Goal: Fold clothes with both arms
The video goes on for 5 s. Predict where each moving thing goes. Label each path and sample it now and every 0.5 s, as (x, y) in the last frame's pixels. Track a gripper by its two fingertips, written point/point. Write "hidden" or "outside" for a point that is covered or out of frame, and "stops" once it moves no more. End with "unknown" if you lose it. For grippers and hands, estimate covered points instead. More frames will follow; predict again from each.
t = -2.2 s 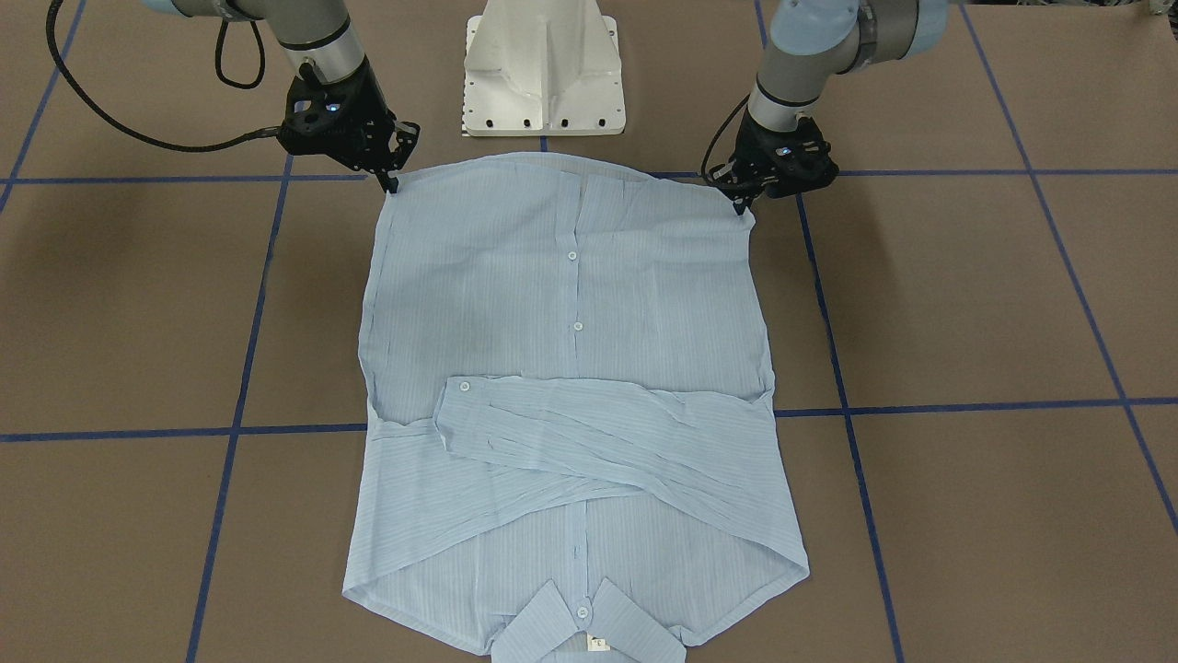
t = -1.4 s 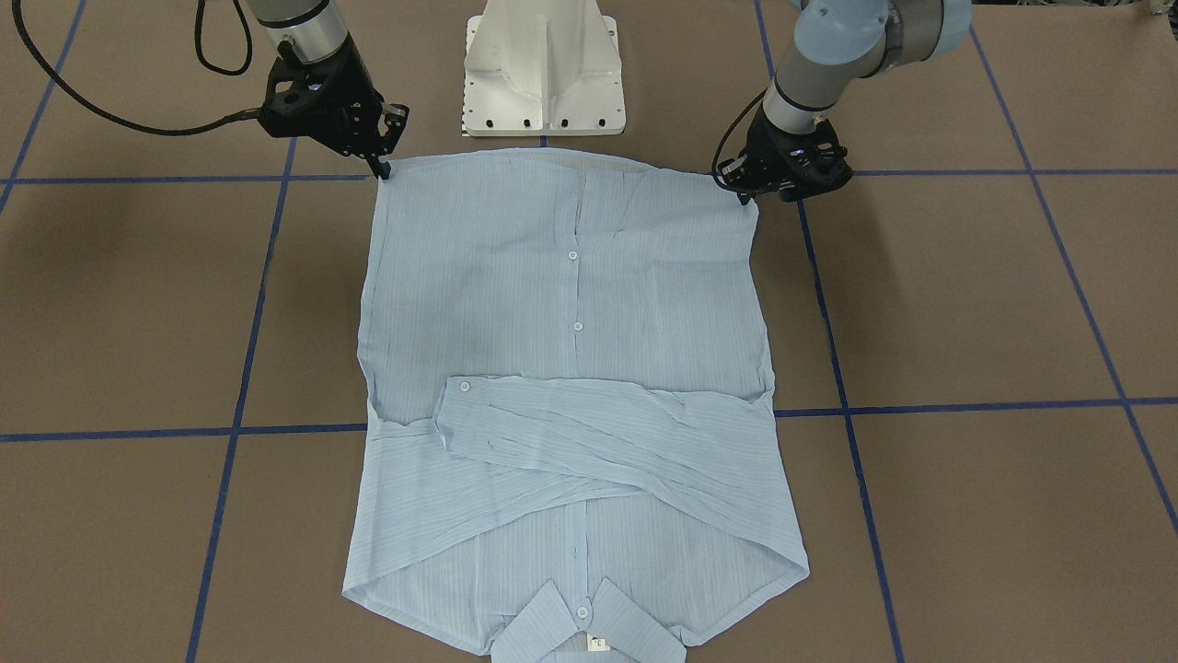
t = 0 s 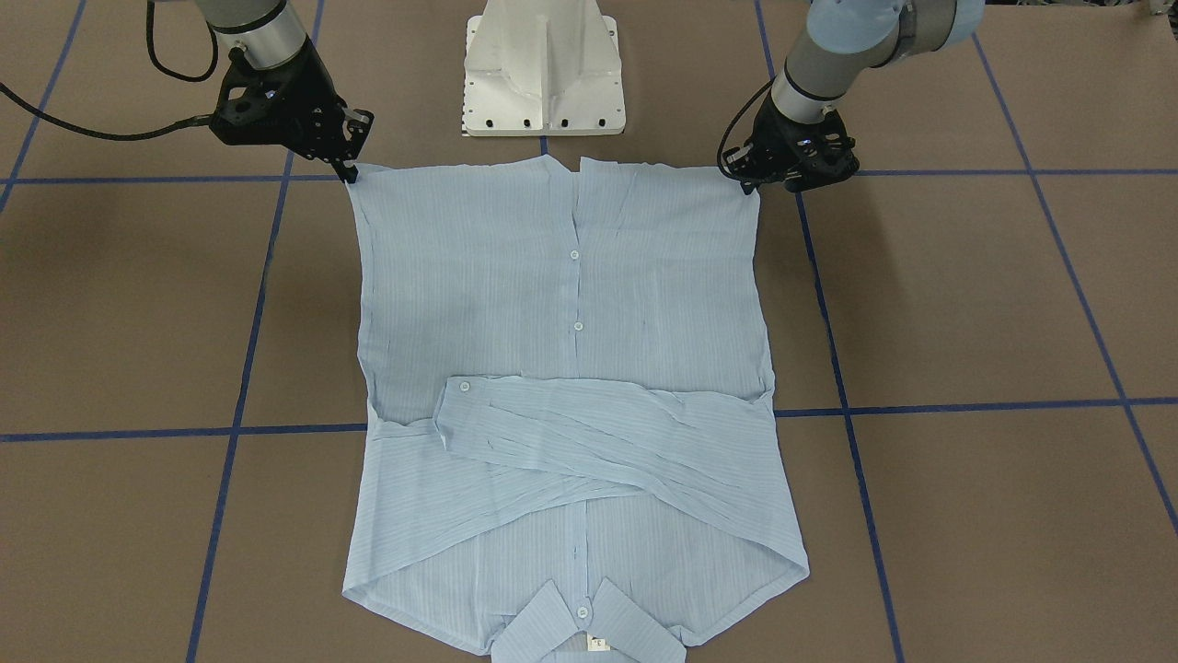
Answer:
light blue button-up shirt: (572, 398) (573, 410) (574, 423) (575, 446) (576, 479) (576, 493) stops
robot's left gripper: (746, 191)/(745, 191) (751, 199)/(751, 199) (794, 230)/(793, 230) (790, 294)/(790, 294) (816, 379)/(816, 379) (822, 470)/(821, 470) (820, 508)/(819, 508) (804, 501)/(799, 504) (831, 480)/(784, 510) (835, 459)/(784, 490) (832, 441)/(780, 471)
robot's right gripper: (352, 181)/(352, 181) (347, 187)/(347, 187) (341, 234)/(341, 234) (313, 316)/(313, 316) (317, 393)/(317, 393) (329, 464)/(329, 464) (342, 528)/(342, 528) (356, 537)/(356, 537) (363, 513)/(331, 511) (412, 416)/(346, 420) (402, 388)/(338, 392)

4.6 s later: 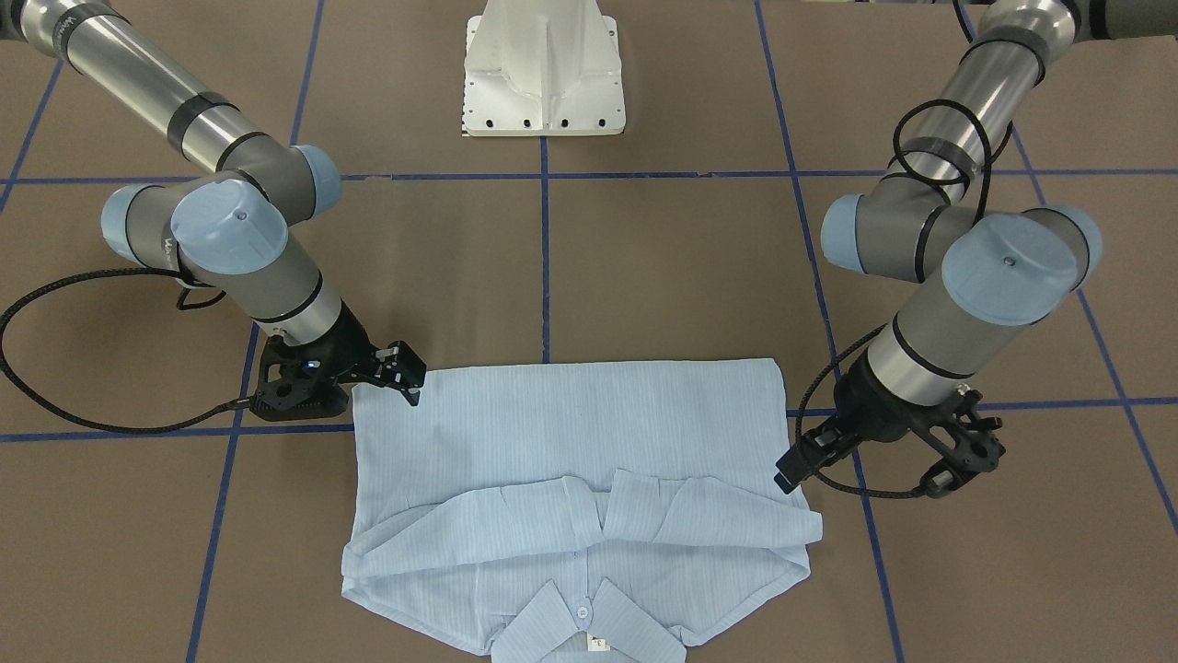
light blue button-up shirt: (576, 495) (576, 495) (576, 495) (555, 479) (511, 447) (468, 414) (449, 372) (438, 326) (427, 280) (423, 265) (423, 265)
robot's left gripper: (835, 455)/(784, 486) (833, 440)/(780, 470) (839, 437)/(788, 468) (842, 438)/(791, 468) (842, 436)/(792, 465) (850, 417)/(802, 444) (853, 396)/(807, 422) (830, 380)/(781, 404) (738, 336)/(685, 354) (644, 292)/(594, 311) (631, 300)/(589, 317)
robot's right gripper: (413, 405)/(347, 410) (401, 388)/(337, 393) (396, 394)/(339, 397) (380, 396)/(363, 397) (359, 372)/(359, 372) (300, 264)/(300, 264) (352, 107)/(352, 107) (399, 46)/(377, 59) (422, 86)/(369, 116) (403, 132)/(345, 161) (401, 141)/(343, 170)

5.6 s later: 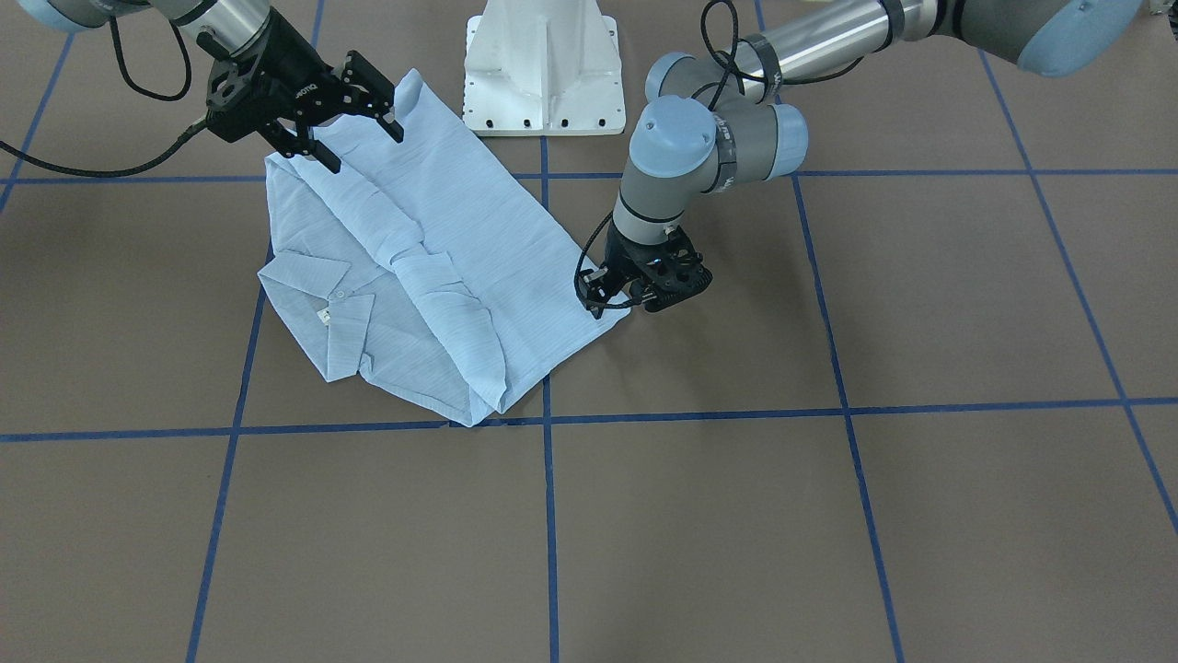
light blue button-up shirt: (423, 265) (422, 265) (451, 282) (501, 322) (534, 368) (543, 383) stops
robot's left gripper: (631, 300)/(596, 314) (611, 297)/(606, 298) (634, 308)/(634, 309) (686, 413)/(686, 413) (686, 516)/(686, 517) (701, 540)/(693, 544) (729, 501)/(680, 518) (801, 405)/(741, 415) (821, 346)/(763, 352) stops
robot's right gripper: (400, 141)/(342, 170) (394, 144)/(336, 172) (393, 148)/(334, 175) (392, 155)/(333, 182) (391, 164)/(332, 190) (393, 172)/(333, 197) (434, 203)/(371, 222) (516, 234)/(452, 248) (547, 269)/(488, 279) (543, 272)/(486, 283) (534, 270)/(475, 281)

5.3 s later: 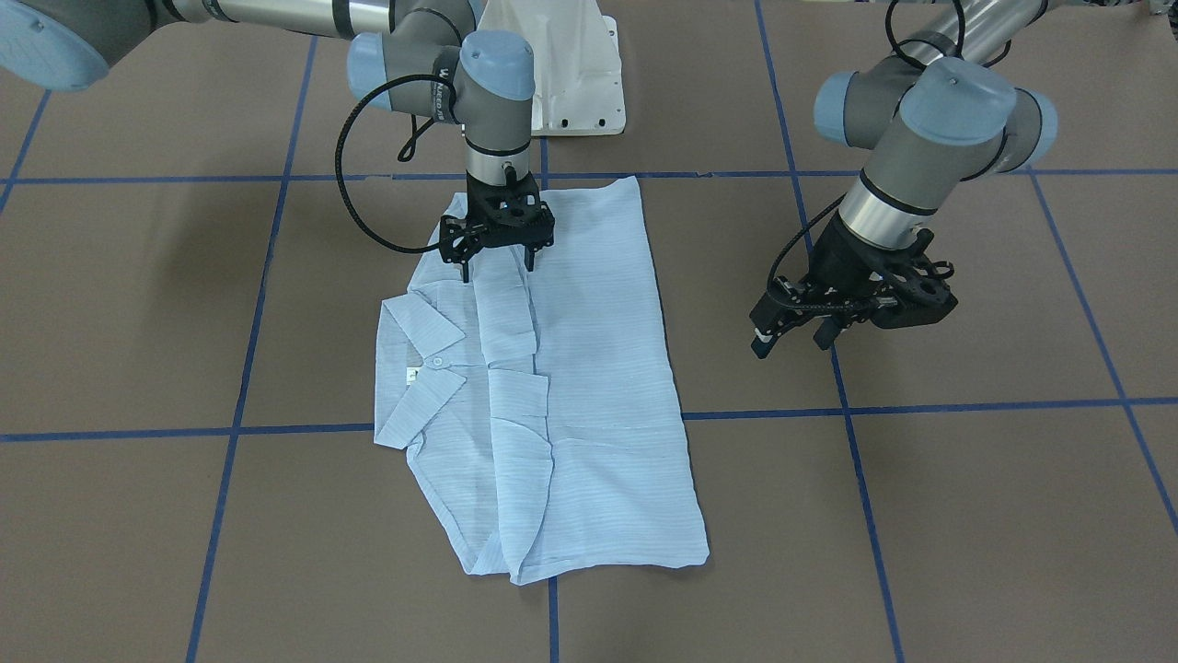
robot's left gripper: (816, 347)/(759, 354) (813, 348)/(756, 356) (804, 345)/(748, 353) (773, 336)/(717, 343) (761, 332)/(705, 340) (762, 332)/(706, 340) (761, 333)/(705, 340) (760, 331)/(705, 339) (759, 330)/(703, 337) (759, 330)/(703, 337) (711, 293)/(657, 299)
robot's right gripper: (526, 270)/(467, 281) (518, 270)/(460, 280) (503, 271)/(445, 281) (445, 282)/(383, 294) (421, 281)/(356, 295) (483, 234)/(424, 252) (494, 220)/(438, 238) (481, 234)/(426, 251) (415, 271)/(355, 284) (380, 271)/(313, 286) (404, 251)/(335, 268)

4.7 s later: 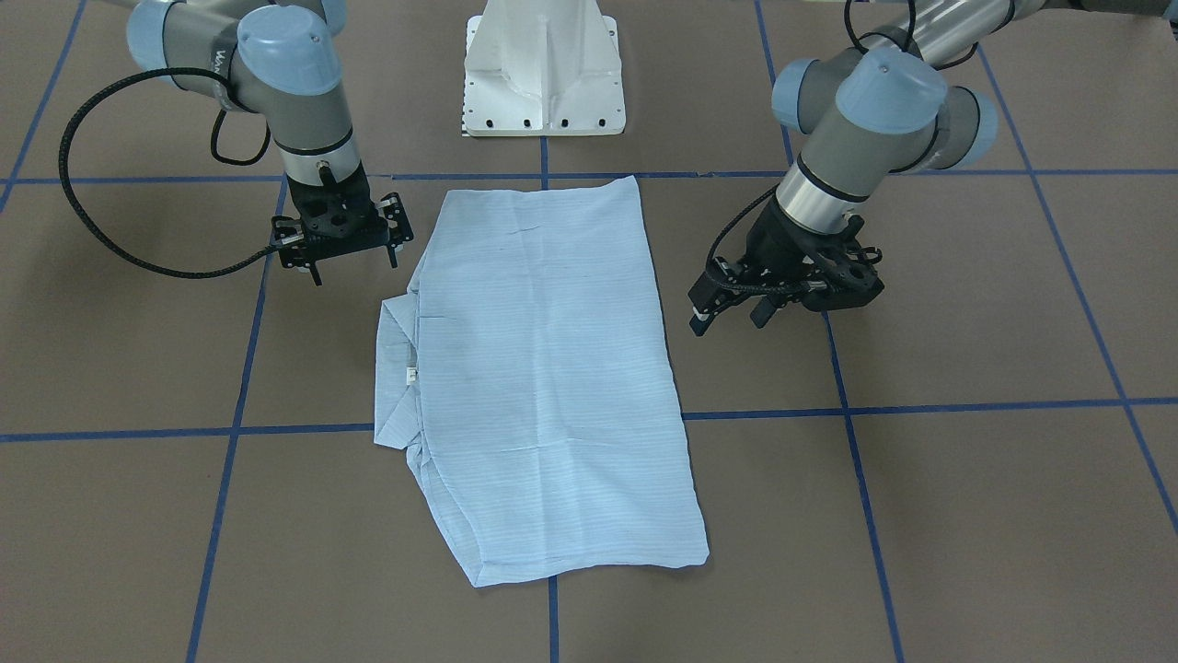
robot's left gripper: (753, 326)/(697, 332) (667, 248)/(616, 257) (639, 189)/(596, 203) (637, 182)/(601, 196) (632, 183)/(603, 195) (637, 191)/(607, 204) (638, 192)/(608, 205) (636, 192)/(609, 203) (620, 197)/(619, 197) stops
robot's right gripper: (390, 266)/(321, 282) (418, 234)/(350, 249) (449, 200)/(384, 213) (455, 197)/(390, 209) (453, 198)/(388, 210) (452, 199)/(388, 211) (451, 200)/(387, 212) (452, 199)/(387, 211) (452, 199)/(388, 211) (464, 195)/(401, 203) (484, 198)/(426, 193)

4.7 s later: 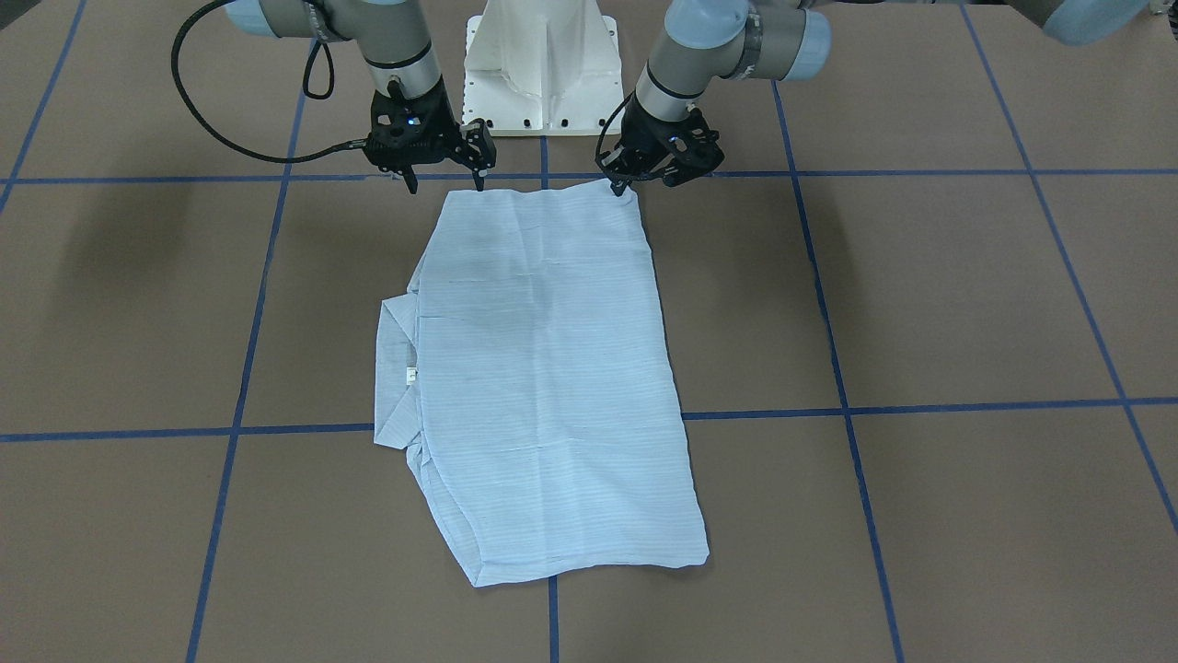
light blue button-up shirt: (545, 385) (545, 385) (545, 385) (545, 385) (545, 385) (545, 385) (545, 385) (545, 384) (545, 383) (546, 345) (549, 287)
robot's left gripper: (616, 193)/(616, 194) (618, 196)/(617, 196) (619, 198)/(619, 198) (620, 199)/(619, 200) (620, 200)/(620, 200) (621, 201)/(620, 201) (622, 204)/(622, 204) (622, 204)/(621, 204) (617, 198)/(616, 198) (615, 143)/(614, 143) (611, 44)/(610, 44)
robot's right gripper: (478, 190)/(417, 192) (488, 205)/(432, 196) (494, 207)/(441, 194) (492, 210)/(440, 195) (491, 210)/(440, 196) (486, 211)/(446, 200) (481, 210)/(452, 203) (475, 207)/(472, 206) (481, 200)/(480, 200) (482, 151)/(481, 151) (491, 66)/(490, 66)

